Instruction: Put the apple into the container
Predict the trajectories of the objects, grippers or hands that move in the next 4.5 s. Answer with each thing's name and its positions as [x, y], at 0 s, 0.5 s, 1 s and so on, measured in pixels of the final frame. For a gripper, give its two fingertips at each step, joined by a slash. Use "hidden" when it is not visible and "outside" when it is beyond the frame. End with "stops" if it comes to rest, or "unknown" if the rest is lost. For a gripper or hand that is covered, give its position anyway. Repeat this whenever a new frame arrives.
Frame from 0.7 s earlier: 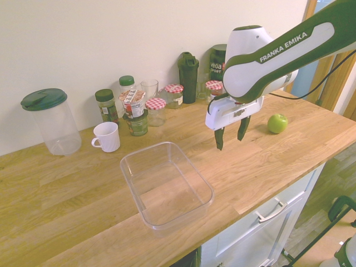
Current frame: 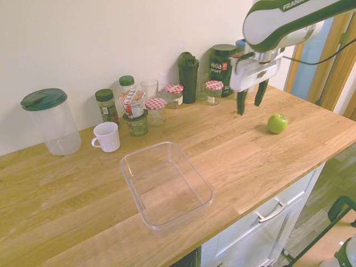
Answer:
green apple: [277, 123] [277, 123] [277, 123] [275, 120] [274, 117] [230, 122] [186, 127] [161, 155] [160, 174] [159, 176]
robot gripper: [241, 115]/[257, 106] [257, 122]/[270, 112] [274, 129]/[283, 118] [271, 127]/[281, 117] [268, 126]/[279, 116] [223, 133]/[236, 121] [178, 141]/[194, 126] [152, 170]/[170, 153] [152, 187]/[168, 171] [152, 187]/[170, 170]

